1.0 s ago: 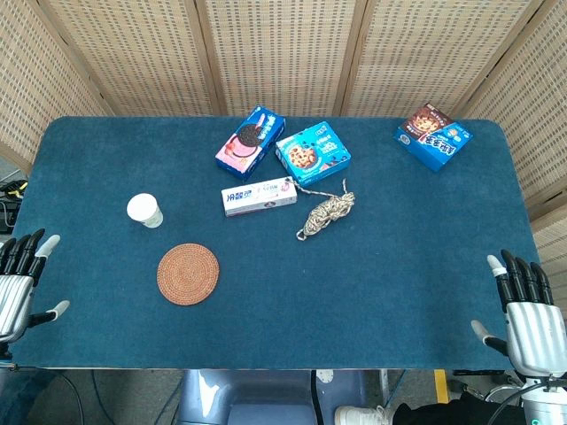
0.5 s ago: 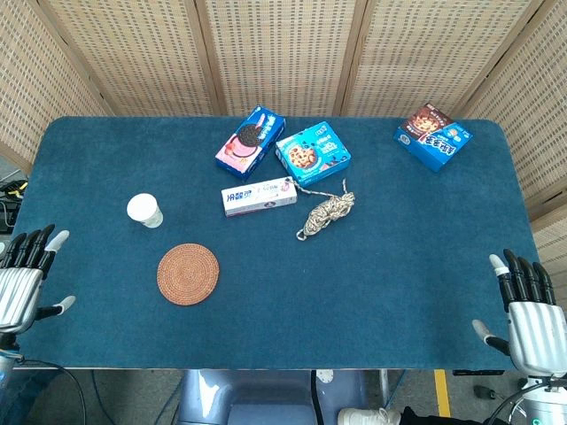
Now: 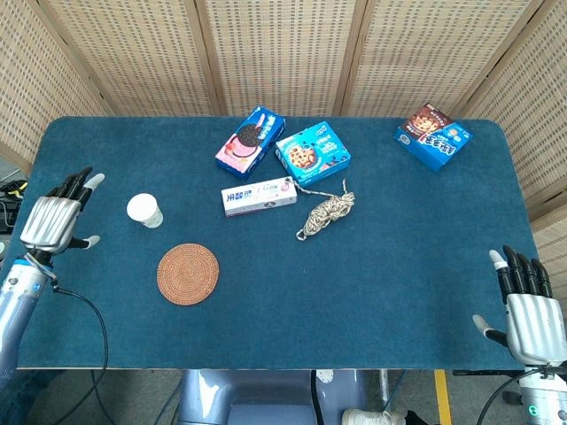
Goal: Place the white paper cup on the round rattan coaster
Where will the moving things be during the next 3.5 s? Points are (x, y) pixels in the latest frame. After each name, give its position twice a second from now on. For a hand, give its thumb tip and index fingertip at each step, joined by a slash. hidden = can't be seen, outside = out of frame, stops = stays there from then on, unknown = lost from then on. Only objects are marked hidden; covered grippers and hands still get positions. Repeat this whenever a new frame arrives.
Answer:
white paper cup: (144, 211) (144, 211) (144, 211) (142, 209) (149, 220) (169, 248) (179, 262) (183, 267)
left robot hand: (97, 238)/(103, 176) (131, 229)/(144, 174) (144, 230)/(158, 181) (146, 225)/(155, 185) (153, 235)/(164, 196) (167, 266)/(188, 225) (180, 280)/(203, 236) (179, 287)/(202, 237)

